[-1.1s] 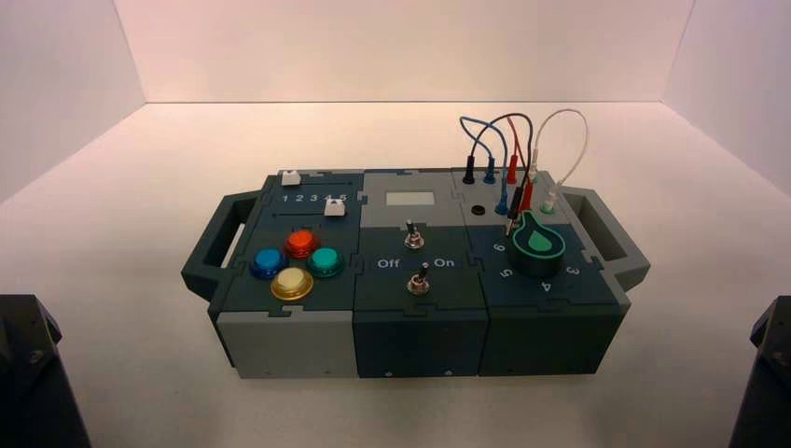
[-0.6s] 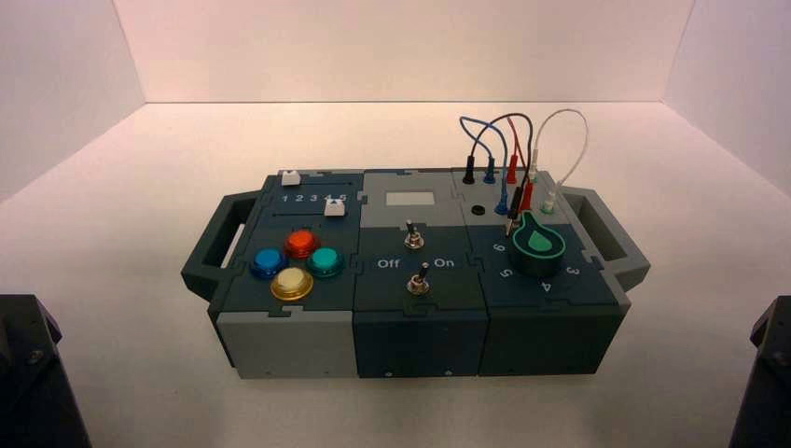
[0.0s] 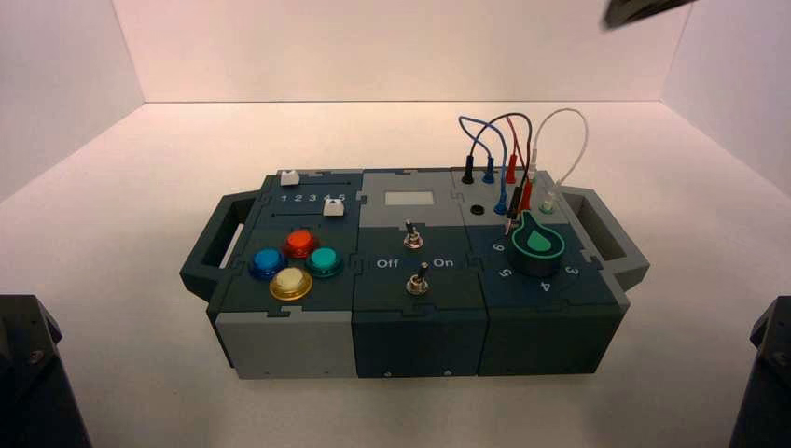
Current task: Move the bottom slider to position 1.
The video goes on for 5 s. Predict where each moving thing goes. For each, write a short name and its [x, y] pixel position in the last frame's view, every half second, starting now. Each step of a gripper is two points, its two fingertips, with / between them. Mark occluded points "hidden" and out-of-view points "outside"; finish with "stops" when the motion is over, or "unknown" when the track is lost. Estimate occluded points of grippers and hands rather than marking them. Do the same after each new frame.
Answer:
white slider knob: [334, 208] [334, 208] [334, 208] [334, 208] [334, 208] [334, 208] [334, 208] [334, 208] [320, 208] [303, 208] [288, 208]
robot's left gripper: outside [162, 30]/[162, 30] [167, 45]/[167, 45] [163, 36]/[163, 36] [161, 38]/[162, 38] [161, 39]/[161, 39] [162, 40]/[162, 40] [164, 41]/[164, 41] stops
robot's right gripper: [627, 19]/[627, 19] [504, 61]/[504, 61] [450, 84]/[450, 84] [425, 135]/[425, 136] [385, 168]/[386, 168] [375, 181]/[376, 181] [363, 196]/[364, 196] [352, 209]/[352, 209] [339, 211]/[339, 212] [316, 216]/[316, 216] [304, 216]/[305, 216]

